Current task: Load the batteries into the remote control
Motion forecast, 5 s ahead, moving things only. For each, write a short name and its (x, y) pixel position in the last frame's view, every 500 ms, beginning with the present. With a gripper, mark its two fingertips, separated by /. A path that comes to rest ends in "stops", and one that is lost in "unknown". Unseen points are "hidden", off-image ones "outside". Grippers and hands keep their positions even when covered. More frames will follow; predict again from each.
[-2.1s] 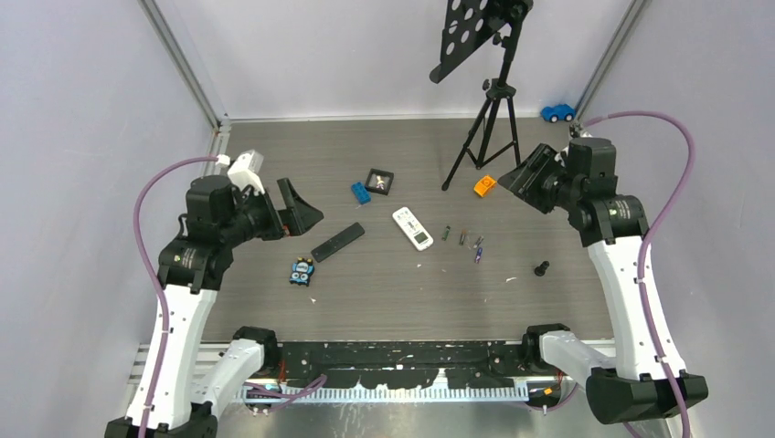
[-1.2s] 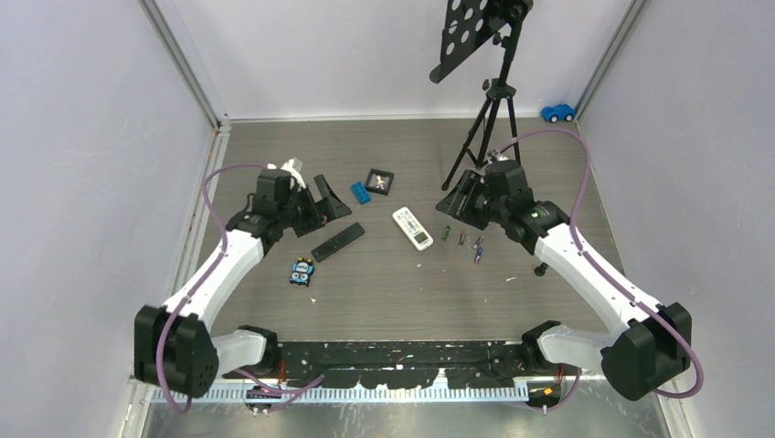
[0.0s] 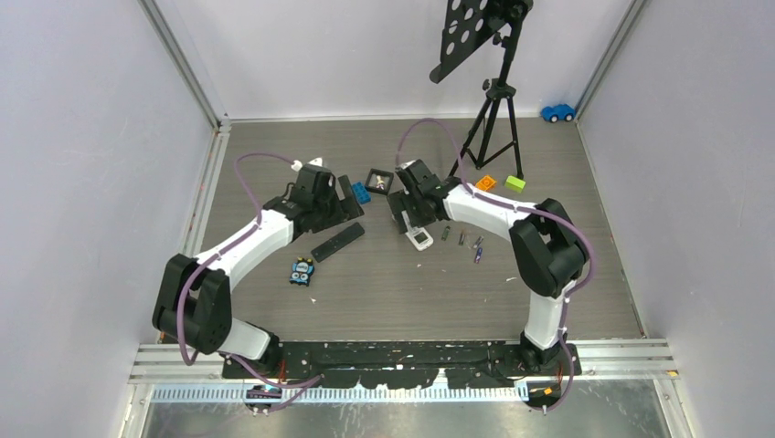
white remote control: (413, 227) (413, 227) (404, 213) (394, 195) (387, 182) (385, 179) (392, 191) (398, 207) (397, 216) (400, 212) (405, 201)
robot's left gripper: (334, 222)/(361, 211) (333, 226)/(360, 215) (335, 224)/(361, 213) (358, 218)/(377, 213) (379, 214)/(386, 202) (387, 205)/(387, 198) (387, 210)/(396, 211) (376, 223)/(390, 234) (377, 228)/(389, 241) (367, 217)/(395, 229) (395, 200)/(404, 201)
robot's right gripper: (404, 228)/(431, 218) (402, 233)/(424, 223) (400, 228)/(417, 225) (386, 189)/(397, 196) (382, 170)/(384, 178) (379, 169)/(379, 177) (400, 170)/(409, 187) (401, 187)/(416, 201) (397, 197)/(401, 202) (411, 186)/(411, 190) (426, 173)/(423, 176)

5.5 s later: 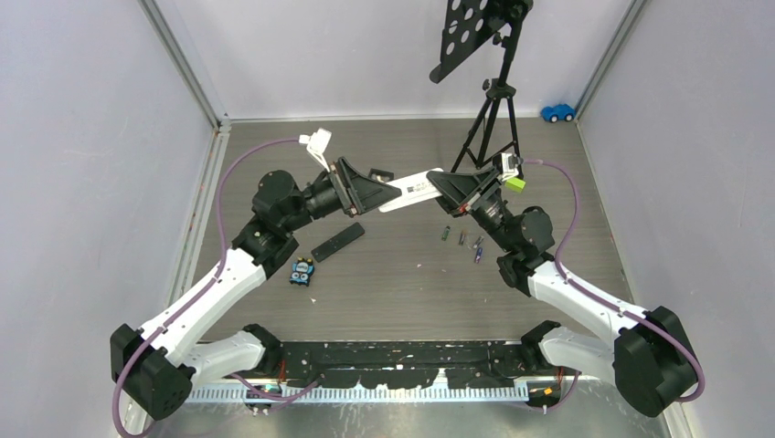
white remote control: (411, 190) (406, 204) (402, 217) (404, 244) (404, 261) stops
white battery cover: (426, 185) (421, 200) (417, 215) (416, 244) (415, 261) (415, 264) (415, 264) (414, 263) (413, 260) stops
robot's left gripper: (395, 190)/(401, 189) (402, 191)/(404, 190) (395, 207)/(398, 206) (398, 245)/(402, 243) (400, 257)/(404, 255) stops
robot's right gripper: (428, 173)/(424, 175) (426, 174)/(423, 177) (427, 185)/(428, 200) (428, 233)/(436, 238) (418, 250)/(431, 258) (418, 253)/(426, 258) (416, 253)/(427, 260) (417, 259)/(426, 264) (414, 256)/(423, 263) stops

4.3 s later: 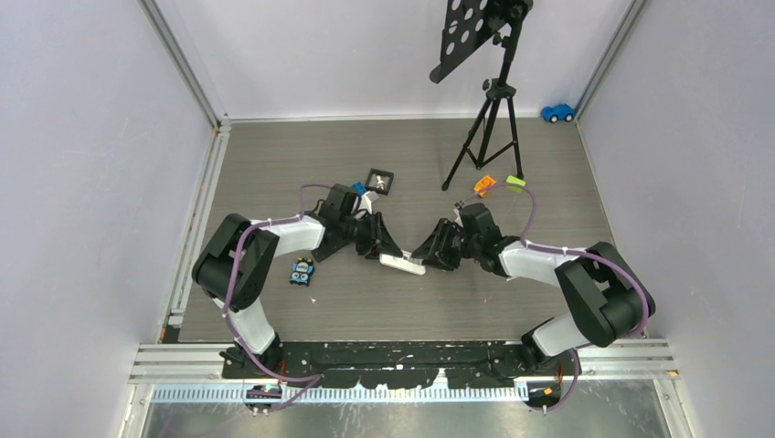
white remote control: (402, 263) (402, 263) (399, 258) (395, 253) (395, 253) (395, 259) (393, 243) (388, 199) (384, 195) (380, 206) (378, 222)
white battery cover: (413, 259) (413, 258) (412, 252) (434, 254) (449, 256) stops
robot's left gripper: (398, 258)/(402, 255) (397, 258)/(401, 255) (392, 252)/(397, 250) (382, 243)/(388, 242) (392, 246)/(395, 248) (391, 255)/(392, 259) (392, 230)/(400, 243) (389, 170)/(396, 177) (393, 170)/(394, 172) (384, 194)/(388, 196) (385, 206)/(389, 207)
robot's right gripper: (412, 256)/(421, 262) (412, 254)/(420, 260) (417, 244)/(425, 249) (431, 250)/(447, 258) (412, 241)/(424, 233) (401, 274)/(403, 264) (397, 267)/(398, 263) (384, 214)/(385, 212) (384, 211)/(384, 208) (429, 202)/(445, 208) (445, 234)/(463, 240)

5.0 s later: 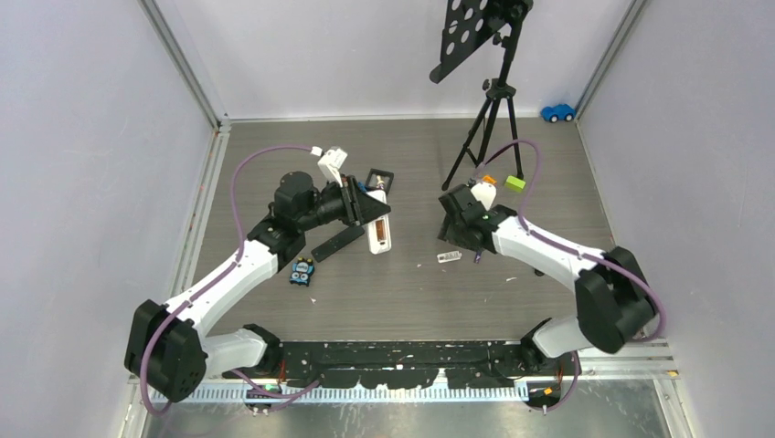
white remote control: (378, 221) (379, 225) (379, 225) (385, 224) (394, 225) (394, 228) (394, 228) (394, 228) (392, 229) (390, 228) (388, 217)
dark green battery: hidden (446, 232) (446, 232) (429, 216) (402, 219) (400, 227) (398, 228) (397, 229) (396, 231) (394, 232) (392, 222)
robot's left gripper: (384, 205)/(389, 206) (387, 209)/(391, 210) (386, 210)/(390, 211) (392, 209)/(396, 209) (400, 211)/(404, 208) (400, 216)/(404, 213) (401, 216)/(404, 212) (400, 214)/(403, 211) (399, 216)/(402, 212) (397, 216)/(400, 212) (393, 199)/(396, 196)
robot's right gripper: (447, 235)/(464, 241) (443, 227)/(454, 230) (447, 227)/(448, 227) (430, 205)/(431, 205) (402, 204)/(402, 204) (400, 215)/(401, 215) (400, 214)/(401, 213) (398, 215)/(400, 214) (396, 221)/(402, 220) (391, 229)/(411, 225) (412, 211)/(431, 227)

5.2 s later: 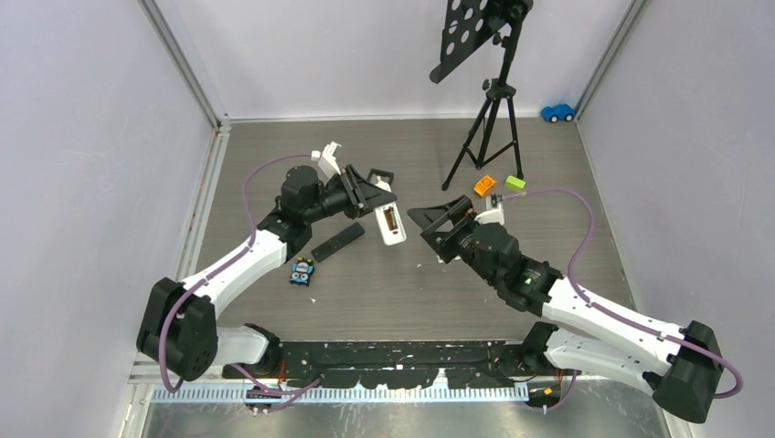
robot's right gripper: (410, 212)/(423, 232) (395, 204)/(395, 227) (389, 199)/(384, 221) (384, 205)/(381, 216) (388, 204)/(384, 225) (385, 225)/(391, 229) (389, 225)/(396, 226) (392, 224)/(407, 228) (383, 239)/(390, 236) (377, 239)/(378, 238) (378, 239)/(377, 238)

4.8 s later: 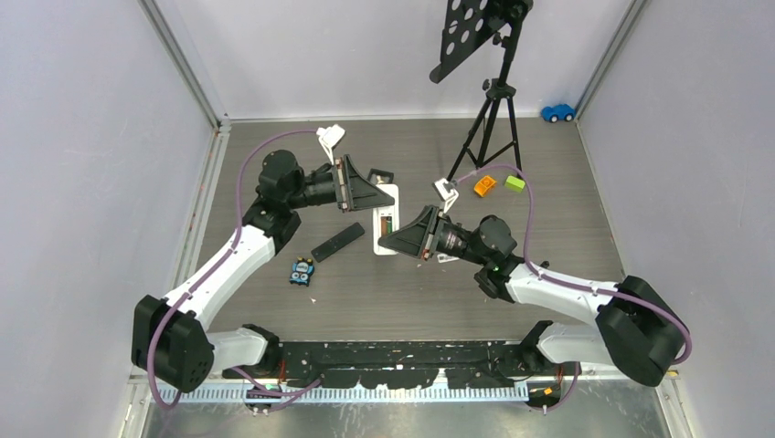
white remote control: (385, 219) (380, 219) (361, 222) (359, 225) (361, 226) (361, 226) (361, 226) (379, 221) (399, 224) (410, 225) (413, 227)
dark green battery: (389, 226) (383, 226) (364, 228) (362, 232) (363, 233) (363, 233) (363, 233) (382, 227) (403, 229) (414, 230) hidden
dark battery: hidden hidden (478, 242) hidden hidden hidden hidden (444, 214) (422, 224) (411, 230) (411, 232)
robot's left gripper: (393, 200)/(395, 199) (384, 200)/(387, 199) (356, 203)/(361, 203) (359, 208)/(365, 208) (362, 209)/(367, 208) (362, 209)/(367, 208) (362, 209)/(367, 208) (380, 204)/(385, 202) (405, 206)/(408, 204) (412, 209)/(413, 205) (415, 212)/(416, 209)
robot's right gripper: (379, 239)/(379, 238) (388, 227)/(389, 228) (445, 210)/(460, 218) (477, 236)/(487, 240) (475, 243)/(487, 248) (474, 237)/(482, 240) (472, 235)/(473, 236) (448, 207)/(449, 207) (425, 211)/(426, 211) (414, 230)/(415, 230) (414, 233)/(415, 233)

